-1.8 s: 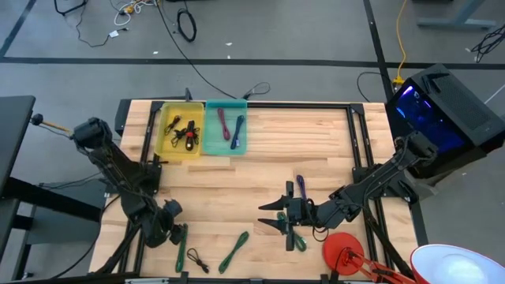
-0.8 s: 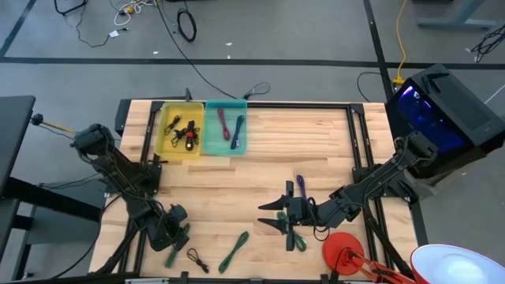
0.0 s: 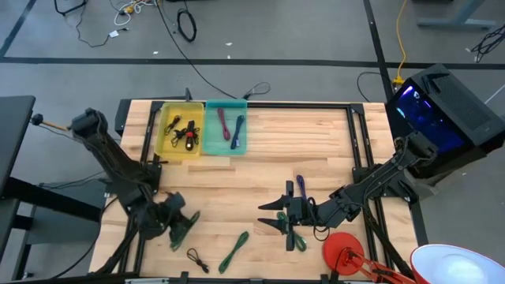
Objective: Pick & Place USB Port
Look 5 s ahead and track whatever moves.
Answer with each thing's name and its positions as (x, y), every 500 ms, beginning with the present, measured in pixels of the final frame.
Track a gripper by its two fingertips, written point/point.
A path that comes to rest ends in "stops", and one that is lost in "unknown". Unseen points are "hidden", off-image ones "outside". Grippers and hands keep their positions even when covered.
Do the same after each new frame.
green bundled cable: (185, 230) (201, 180) (208, 147) (215, 130) (220, 116) (221, 117) (223, 118) (219, 123) stops
purple bundled cable: (304, 196) (304, 196) (304, 196) (304, 196) (304, 196) (304, 196) (304, 196) (304, 196) (304, 196) (299, 195) (292, 193)
robot's left gripper: (192, 224)/(192, 225) (205, 173)/(205, 174) (211, 140)/(211, 140) (218, 116)/(218, 116) (222, 109)/(222, 109) (220, 107)/(222, 108) (218, 102)/(222, 105) (226, 128)/(224, 132) (235, 161)/(234, 166) (237, 172)/(236, 179) (237, 172)/(236, 179)
robot's right gripper: (258, 220)/(259, 209) (258, 219)/(258, 208) (257, 218)/(258, 207) (255, 214)/(256, 203) (250, 192)/(252, 183) (250, 187)/(253, 178) (252, 185)/(254, 176) (278, 178)/(283, 172) (295, 196)/(301, 191) (299, 197)/(305, 193) (300, 200)/(305, 196)

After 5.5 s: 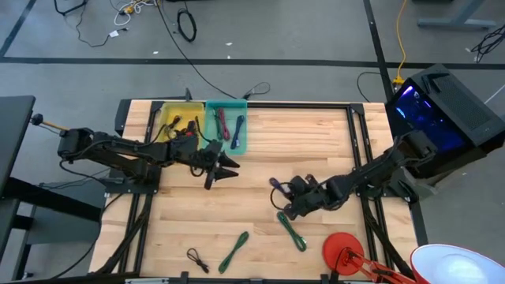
purple bundled cable: (285, 192) (267, 183) (253, 177) (250, 176) (249, 176) (245, 160) (239, 138) (238, 132) (237, 127) stops
robot's left gripper: (239, 168)/(238, 175) (242, 162)/(240, 172) (244, 164)/(242, 174) (250, 167)/(248, 177) (251, 173)/(251, 174) (250, 161)/(250, 162) (235, 123)/(235, 123) (220, 112)/(221, 112) (228, 117)/(231, 118) (230, 120)/(232, 122) (226, 163)/(224, 170)
robot's right gripper: (286, 195)/(286, 195) (257, 181)/(257, 181) (251, 178)/(251, 177) (248, 179)/(248, 178) (248, 178)/(248, 178) (248, 184)/(250, 175) (252, 201)/(253, 192) (252, 199)/(252, 192) (252, 200)/(252, 192) (253, 201)/(254, 193) (268, 213)/(269, 209)

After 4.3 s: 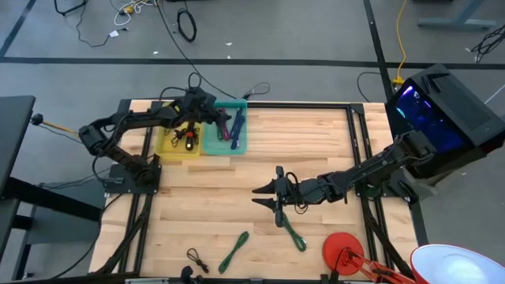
green bundled cable: (292, 231) (292, 231) (292, 231) (292, 231) (292, 231) (292, 231) (291, 231) (281, 225) (259, 210) (242, 201) (240, 198)
robot's left gripper: (226, 116)/(231, 118) (229, 145)/(228, 151) (223, 187)/(221, 195) (220, 203)/(219, 213) (221, 207)/(220, 216) (221, 207)/(220, 216) (221, 207)/(220, 216) (221, 207)/(220, 216) (231, 192)/(230, 203) (241, 195)/(237, 206) (241, 197)/(241, 197)
robot's right gripper: (252, 200)/(252, 193) (261, 203)/(262, 198) (275, 229)/(276, 226) (282, 233)/(282, 232) (287, 235)/(288, 234) (288, 234)/(291, 229) (289, 235)/(292, 230) (289, 231)/(289, 231) (253, 211)/(253, 211) (242, 200)/(242, 200) (240, 199)/(240, 199)

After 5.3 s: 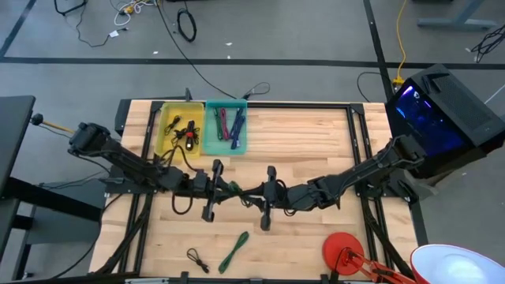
green bundled cable: (240, 195) (230, 149) (220, 123) (220, 123) (225, 130) stops
robot's left gripper: (243, 189)/(242, 190) (231, 142)/(231, 143) (223, 114)/(223, 114) (220, 116)/(221, 116) (226, 114)/(230, 117) (196, 177)/(197, 185) (188, 234)/(185, 246) (197, 257)/(194, 270) (200, 255)/(195, 267) (201, 254)/(196, 265) (202, 253)/(198, 264)
robot's right gripper: (241, 200)/(241, 197) (244, 214)/(245, 205) (235, 237)/(234, 230) (234, 232)/(234, 225) (236, 233)/(235, 226) (237, 232)/(236, 225) (236, 231)/(236, 224) (239, 239)/(239, 232) stops

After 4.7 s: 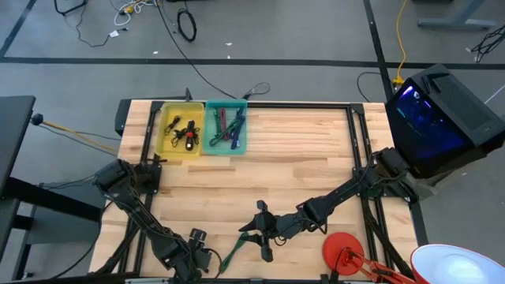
small black cable: (197, 260) (201, 253) (206, 247) (210, 240) (195, 202) (179, 164) (164, 126) (175, 125) (182, 129) stops
robot's left gripper: (201, 254)/(196, 265) (203, 252)/(200, 263) (203, 256)/(203, 257) (210, 243)/(210, 245) (196, 190)/(196, 192) (185, 150)/(186, 151) (165, 125)/(167, 125) (175, 121)/(177, 121) (173, 119)/(174, 119) (178, 122)/(181, 123) (188, 125)/(195, 128)

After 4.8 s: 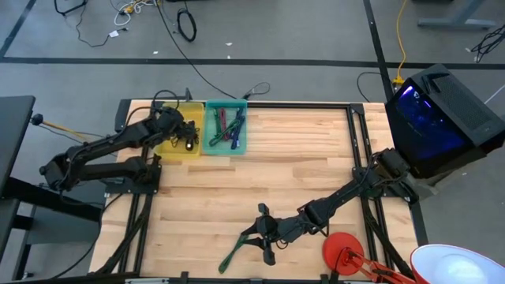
green bundled cable: (234, 252) (234, 252) (234, 252) (234, 252) (234, 252) (234, 252) (233, 248) (232, 243) (231, 237) (229, 225) (225, 211)
robot's left gripper: (176, 121)/(183, 123) (206, 153)/(209, 157) (208, 199)/(209, 206) (214, 216)/(214, 225) (215, 213)/(216, 222) (215, 213)/(215, 222) (215, 213)/(215, 222) (215, 213)/(215, 222) (215, 213)/(215, 222) (217, 208)/(218, 218) (227, 197)/(228, 208)
robot's right gripper: (241, 243)/(241, 235) (242, 243)/(241, 235) (242, 242)/(241, 235) (234, 252)/(233, 245) (233, 252)/(232, 245) (236, 253)/(235, 246) (238, 250)/(237, 243) (241, 244)/(240, 237) (241, 238)/(241, 238) (246, 209)/(246, 209) (239, 195)/(239, 195)

